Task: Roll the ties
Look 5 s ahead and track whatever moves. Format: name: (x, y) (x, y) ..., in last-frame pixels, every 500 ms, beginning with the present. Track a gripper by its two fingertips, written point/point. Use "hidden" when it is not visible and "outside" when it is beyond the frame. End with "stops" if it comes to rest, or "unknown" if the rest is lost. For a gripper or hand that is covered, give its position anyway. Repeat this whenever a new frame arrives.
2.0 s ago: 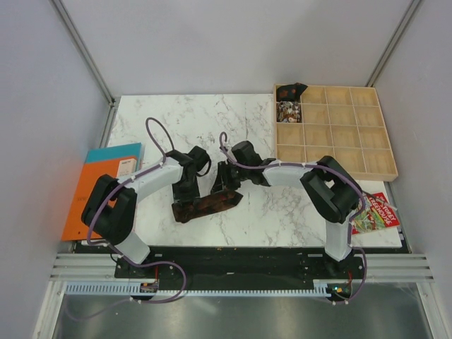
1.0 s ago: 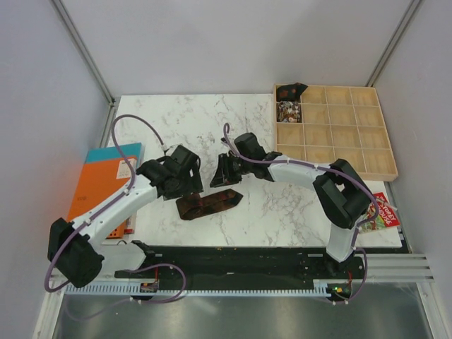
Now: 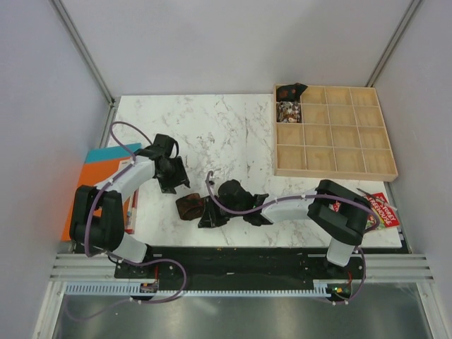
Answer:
robot's left gripper: (176, 191)/(189, 186) (182, 192)/(192, 187) (183, 203)/(193, 199) (180, 196)/(193, 191) (167, 185)/(183, 178) (161, 204)/(174, 195) (162, 212)/(174, 202) (164, 210)/(175, 201) (167, 216)/(177, 206) (171, 216)/(181, 207) (175, 215)/(184, 207)
robot's right gripper: (199, 224)/(201, 224) (192, 219)/(193, 219) (183, 220)/(185, 219) (180, 224)/(183, 223) (191, 196)/(193, 196) (189, 202)/(189, 202) (191, 205)/(191, 205) (189, 201)/(189, 201) (193, 211)/(193, 211) stops

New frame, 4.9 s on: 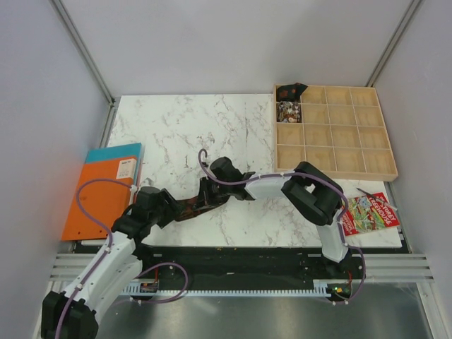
dark brown patterned tie: (201, 206) (200, 205) (200, 202) (196, 201) (190, 202) (188, 202) (184, 203) (183, 202) (184, 202) (185, 202) (187, 200)
robot's left gripper: (175, 215)/(184, 207) (179, 213)/(185, 209) (182, 208)/(187, 204) (187, 202)/(192, 200) (196, 198)/(197, 198) (193, 198)/(197, 196) (185, 199)/(201, 194) (167, 197)/(186, 188) (163, 214)/(179, 202) (167, 213)/(183, 202) (175, 210)/(188, 201)
robot's right gripper: (194, 209)/(194, 209) (195, 208)/(195, 208) (194, 207)/(194, 207) (190, 204)/(190, 204) (189, 208)/(189, 208) (191, 204)/(194, 205) (201, 199)/(205, 199) (211, 194)/(215, 195) (219, 197)/(225, 198) (225, 198)/(230, 199) (226, 197)/(231, 197)

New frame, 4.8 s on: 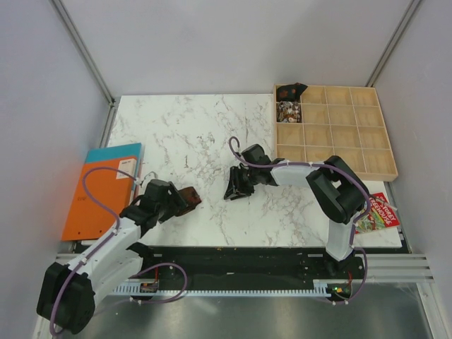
dark brown patterned tie: (186, 201) (190, 198) (193, 194) (194, 183) (216, 153) (256, 124) (283, 119) (293, 126) (290, 133) stops
robot's left gripper: (172, 211)/(186, 202) (183, 202)/(188, 199) (187, 199)/(190, 197) (187, 189)/(190, 187) (208, 156)/(212, 154) (252, 125)/(255, 123) (283, 117)/(286, 116) (289, 133)/(292, 132) (282, 137)/(285, 136) (282, 138)/(288, 136) (281, 139)/(293, 136)
robot's right gripper: (225, 197)/(230, 198) (226, 196)/(231, 197) (230, 199)/(234, 199) (241, 193)/(245, 193) (271, 161)/(278, 163) (287, 151)/(295, 153) (293, 155)/(301, 157) (294, 161)/(302, 163) (295, 162)/(302, 164) (293, 166)/(301, 167) (291, 168)/(299, 170)

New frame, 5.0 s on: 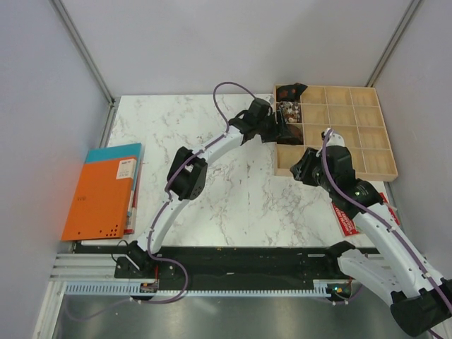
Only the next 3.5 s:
robot's left gripper: (280, 140)/(292, 136) (262, 133)/(276, 129) (226, 160)/(240, 157) (193, 170)/(208, 167) (166, 169)/(182, 167) (152, 176)/(169, 175) (150, 179)/(167, 179) (152, 179)/(169, 179)
robot's right gripper: (291, 168)/(299, 170) (287, 167)/(295, 169) (274, 171)/(282, 173) (248, 186)/(259, 186) (235, 199)/(249, 196) (269, 175)/(294, 175) (309, 165)/(334, 171) (323, 168)/(346, 176)

